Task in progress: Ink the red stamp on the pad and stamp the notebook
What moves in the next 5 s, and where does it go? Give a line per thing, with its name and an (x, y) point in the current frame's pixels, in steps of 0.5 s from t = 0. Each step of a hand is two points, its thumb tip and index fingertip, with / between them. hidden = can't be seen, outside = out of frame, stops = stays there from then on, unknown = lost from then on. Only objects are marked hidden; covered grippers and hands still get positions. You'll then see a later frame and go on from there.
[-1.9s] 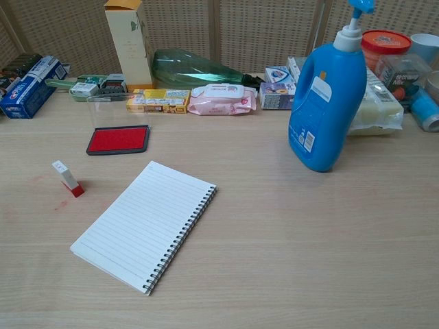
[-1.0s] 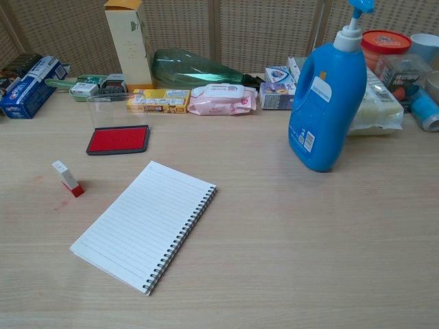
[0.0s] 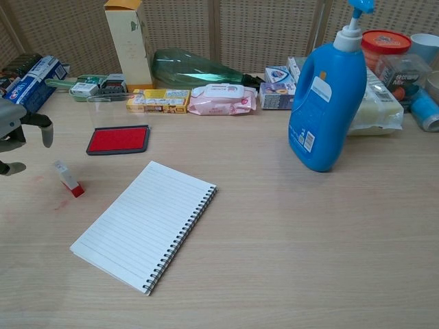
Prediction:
white and red stamp: (69, 179) (69, 179) (69, 178) (70, 176) (72, 166) (73, 144) (76, 121) (90, 121) (100, 131) (103, 129) (109, 119)
grey robot hand: (25, 167)/(48, 146) (44, 173)/(65, 154) (56, 175)/(75, 159) (60, 171)/(73, 163) (57, 161)/(64, 159) (56, 136)/(57, 138) (63, 111)/(66, 112) (80, 111)/(84, 112) (92, 122)/(97, 123) (95, 121)/(100, 122) (100, 110)/(105, 111)

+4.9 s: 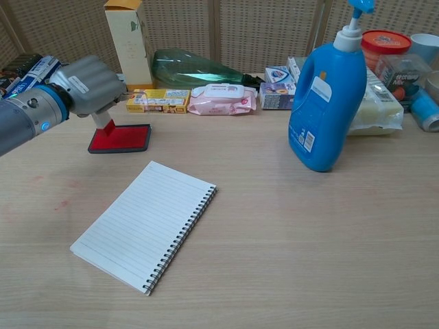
white and red stamp: (102, 119) (137, 119) (180, 168) (183, 174) (190, 180) (191, 182) (185, 173) (143, 110) (79, 140) (54, 164) (55, 172)
grey robot hand: (93, 110)/(98, 112) (128, 109)/(132, 110) (174, 158)/(182, 156) (176, 164)/(185, 162) (183, 171)/(193, 168) (185, 173)/(194, 170) (178, 162)/(188, 160) (134, 99)/(143, 96) (71, 131)/(81, 128) (46, 154)/(57, 151) (48, 162)/(58, 159)

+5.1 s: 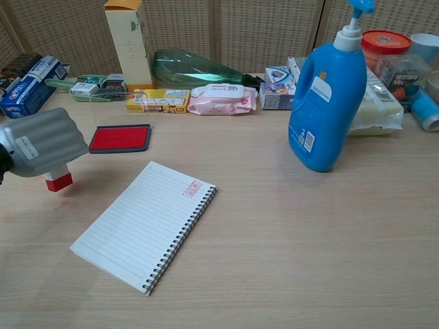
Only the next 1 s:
white and red stamp: (56, 173) (58, 181) (59, 184)
grey robot hand: (49, 163)/(59, 160) (46, 164)/(69, 156) (22, 138)/(49, 127)

